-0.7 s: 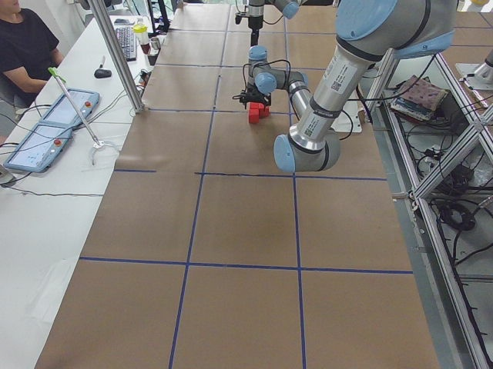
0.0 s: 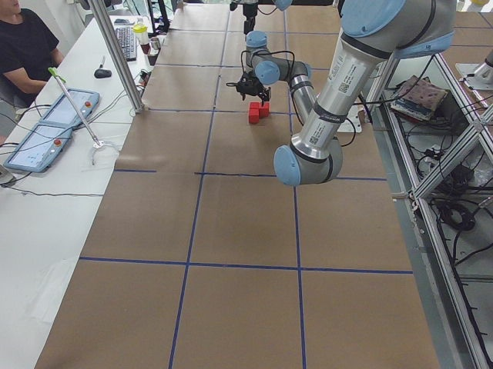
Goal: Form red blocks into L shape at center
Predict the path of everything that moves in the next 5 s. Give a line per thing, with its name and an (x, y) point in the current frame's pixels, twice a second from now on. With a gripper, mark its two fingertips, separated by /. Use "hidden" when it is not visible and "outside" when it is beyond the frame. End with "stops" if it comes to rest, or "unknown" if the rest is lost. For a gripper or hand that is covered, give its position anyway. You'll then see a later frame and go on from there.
robot's left gripper: (262, 106)/(245, 101) (254, 123)/(240, 112) (249, 151)/(243, 135) (235, 177)/(235, 158) (224, 216)/(228, 193) (232, 254)/(236, 227) (241, 259)/(244, 231) (238, 257)/(241, 229) stops
robot's right gripper: (247, 42)/(251, 36) (243, 28)/(247, 22) (243, 14)/(245, 8) (244, 8)/(244, 2) (245, 4)/outside (246, 4)/outside (247, 4)/outside (247, 5)/outside (247, 5)/outside (250, 7)/(250, 1) (251, 7)/(251, 2)

